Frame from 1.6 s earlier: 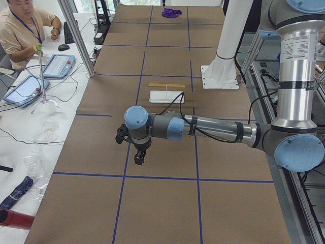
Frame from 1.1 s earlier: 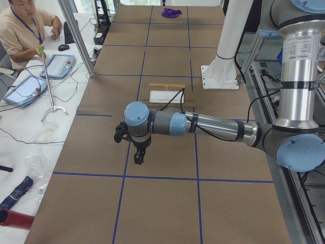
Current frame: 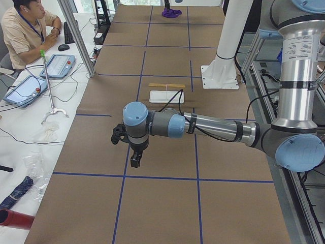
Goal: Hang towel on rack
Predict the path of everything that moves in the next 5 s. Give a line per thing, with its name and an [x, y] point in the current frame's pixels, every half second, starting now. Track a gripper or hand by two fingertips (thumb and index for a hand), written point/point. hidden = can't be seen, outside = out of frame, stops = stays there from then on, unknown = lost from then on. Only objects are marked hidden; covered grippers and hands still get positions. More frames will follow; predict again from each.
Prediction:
purple towel: [171, 13] [171, 14] [171, 14] [168, 14] [163, 19] [164, 33] [168, 45] [171, 52] [172, 53] [172, 53] [166, 71]
hand (person's right) on the left: [54, 34]/[57, 35] [53, 34]/[57, 35] [53, 34]/[56, 35] [53, 34]/[57, 35] [54, 34]/[57, 36] [54, 34]/[57, 36] [54, 34]/[57, 35] [54, 34]/[57, 35] [54, 34]/[57, 36] [51, 32]/[54, 34] [20, 10]/[25, 6]
robot's left gripper: [138, 163]/[145, 146] [140, 158]/[146, 141] [140, 158]/[146, 141] [140, 143]/[145, 126] [140, 114]/[141, 98] [145, 82]/[145, 68] [155, 68]/[155, 56] [161, 60]/[161, 48] [163, 57]/[163, 49] [163, 53]/[163, 53] [163, 53]/[163, 53]
robot's right gripper: [168, 11]/[166, 6] [172, 12]/[171, 9] [169, 10]/[169, 10] [165, 8]/[165, 8] [161, 13]/[161, 13] [163, 33]/[163, 33] [169, 44]/[169, 44] [170, 46]/[170, 47] stops

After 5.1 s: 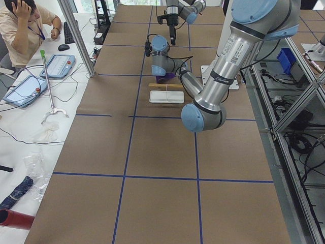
purple towel: [165, 74] [167, 80] [168, 86] [167, 88] [165, 91] stops
hand (person's right) on the left: [14, 6]/[19, 1] [31, 15]/[36, 14] [48, 22]/[52, 25] [64, 18]/[68, 20] [80, 13]/[85, 14] [85, 11]/[90, 12] [83, 10]/[87, 12] [84, 9]/[90, 9] [72, 10]/[77, 11] [58, 15]/[62, 16] [53, 21]/[57, 22]
hand (person's left) on the right: [52, 33]/[52, 37] [50, 33]/[51, 37] [50, 32]/[51, 37] [64, 23]/[67, 26] [78, 13]/[82, 15] [82, 9]/[87, 10] [79, 9]/[84, 9] [79, 9]/[84, 10] [79, 6]/[84, 6] [74, 6]/[78, 7] [64, 15]/[67, 17]
robot's left gripper: [164, 54]/[164, 53] [168, 64]/[168, 63] [163, 80]/[163, 79] [160, 87]/[161, 84] [157, 100]/[160, 87] [142, 123]/[145, 108] [122, 152]/[131, 140] [123, 175]/[134, 161] [139, 179]/[147, 163] [138, 178]/[146, 161] [136, 175]/[143, 158]
robot's right gripper: [171, 43]/[172, 44] [168, 35]/[171, 36] [166, 32]/[169, 33] [165, 30]/[168, 30] [161, 26]/[165, 26] [161, 18]/[163, 16] [162, 10]/[162, 6] [163, 2]/outside stops

